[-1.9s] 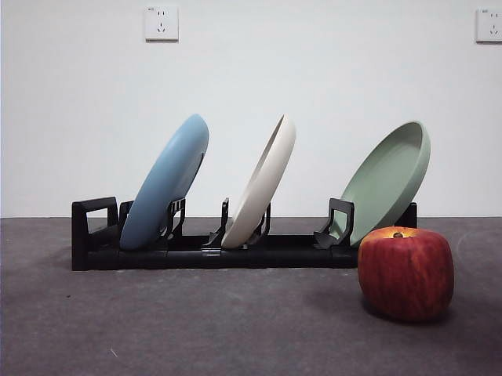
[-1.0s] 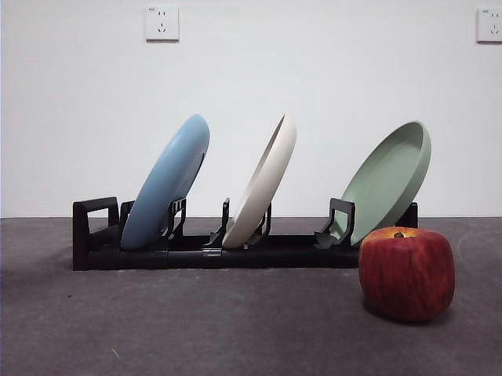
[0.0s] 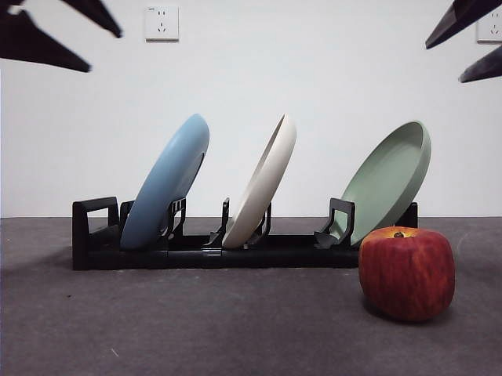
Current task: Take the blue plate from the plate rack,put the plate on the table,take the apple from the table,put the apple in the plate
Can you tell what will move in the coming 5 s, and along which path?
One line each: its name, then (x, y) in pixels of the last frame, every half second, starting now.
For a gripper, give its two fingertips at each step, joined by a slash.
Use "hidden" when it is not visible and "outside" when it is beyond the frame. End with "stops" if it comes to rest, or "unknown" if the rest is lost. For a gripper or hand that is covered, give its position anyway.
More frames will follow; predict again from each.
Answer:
blue plate: (165, 182) (165, 182) (165, 182) (165, 182) (178, 113) (101, 22) (117, 57) (193, 272) (201, 297) (203, 302) (203, 302)
left gripper: (89, 69)/(121, 35) (150, 97)/(181, 71) (172, 124)/(198, 107) (181, 136)/(205, 126) (187, 68)/(210, 65) outside (184, 33)/(191, 25) (249, 297)/(259, 277) (240, 247)/(287, 298) outside outside
right gripper: (427, 46)/(460, 80) (427, 43)/(460, 77) (428, 45)/(462, 79) (429, 48)/(463, 82) (431, 51)/(465, 85) (431, 52)/(465, 86) (431, 52)/(465, 86) (433, 54)/(468, 89) (433, 56)/(468, 92) (389, 113)/(456, 149) (361, 264)/(451, 264)

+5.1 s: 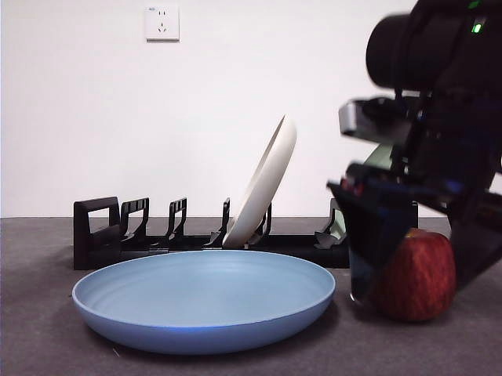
red apple: (406, 273) (331, 161) (229, 220) (204, 263) (196, 265) stops
left gripper: outside outside outside outside outside outside outside outside (52, 115)/(60, 106) (27, 75)/(33, 68) outside
right gripper: (357, 300)/(451, 290) (284, 183)/(366, 180) (183, 250)/(260, 241) (162, 280)/(242, 272) (185, 208)/(269, 205) (338, 13)/(392, 0) outside (379, 53)/(384, 60) (412, 83)/(417, 92) (419, 89)/(424, 97) (419, 89)/(424, 98)

